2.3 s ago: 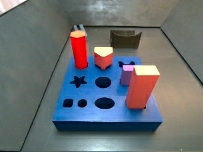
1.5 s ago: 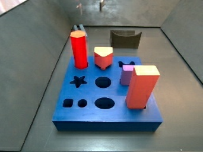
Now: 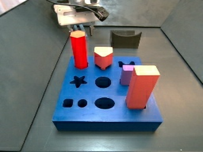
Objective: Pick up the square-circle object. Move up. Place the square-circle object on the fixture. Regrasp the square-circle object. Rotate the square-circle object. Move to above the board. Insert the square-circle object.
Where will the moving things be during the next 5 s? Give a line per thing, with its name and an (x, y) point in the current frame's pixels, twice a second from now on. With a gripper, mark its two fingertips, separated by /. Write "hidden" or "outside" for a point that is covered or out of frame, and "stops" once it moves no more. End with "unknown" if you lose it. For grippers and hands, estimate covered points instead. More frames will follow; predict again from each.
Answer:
blue-grey two-pronged square-circle peg: (80, 32) (80, 32) (81, 32) (80, 31) (80, 29) (80, 23) (80, 15) hidden hidden (90, 0) (102, 0)
gripper: (90, 35)/(75, 38) (91, 35)/(75, 38) (87, 37)/(80, 38) (85, 37)/(78, 39) (86, 37)/(79, 38) (86, 29)/(78, 30) (86, 20)/(78, 21) (85, 9)/(76, 10) outside outside outside

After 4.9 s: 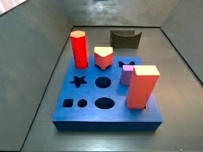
blue-grey two-pronged square-circle peg: (100, 0) (110, 0) (120, 2) (129, 3) (128, 9) (127, 14) (126, 24) (126, 32) stops
gripper: outside outside (126, 6)/(115, 7) (136, 7)/(126, 8) (136, 7)/(125, 6) (135, 9)/(125, 8) (133, 26)/(123, 26) (139, 30)/(118, 30) (143, 14)/(120, 15) (139, 5)/(116, 5) (127, 5)/(103, 4)

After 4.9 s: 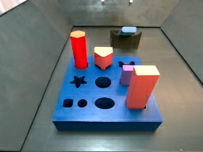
red hexagonal peg: (79, 50) (79, 50) (79, 50) (78, 50) (76, 50) stops
gripper: (130, 5)/(106, 5) (114, 11)/(91, 10) (109, 33)/(89, 29) (107, 36)/(92, 27) (106, 37)/(95, 24) (103, 36)/(98, 19) (100, 36)/(101, 16) (99, 37)/(101, 16) (99, 37)/(100, 16) (103, 36)/(104, 15) (109, 36)/(109, 15)

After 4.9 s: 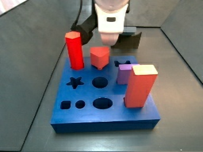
gripper: (108, 36)/(108, 15) (112, 36)/(113, 16) (116, 37)/(116, 16) (118, 37)/(119, 16) (120, 37)/(121, 16) (121, 37)/(121, 16) (121, 37)/(122, 16) stops

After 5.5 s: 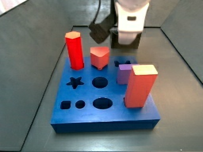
blue-grey two-pronged square-circle peg: hidden hidden (105, 1) (101, 0) (97, 1) (95, 2) (93, 5) (92, 5) (91, 6) (91, 6) (89, 7)
gripper: (122, 29)/(122, 20) (112, 14)/(112, 4) (102, 1)/outside outside outside outside outside outside outside stops

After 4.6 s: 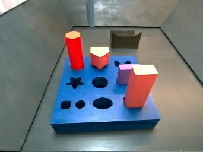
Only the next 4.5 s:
blue-grey two-pronged square-circle peg: (90, 6) (88, 7) (88, 17) (88, 28) (89, 30) stops
gripper: outside outside (84, 3)/(94, 3) (85, 18)/(94, 18) (85, 19)/(94, 19) (85, 19)/(94, 19) (79, 12)/(100, 12) (77, 1)/(100, 1) (78, 2)/outside (80, 3)/outside

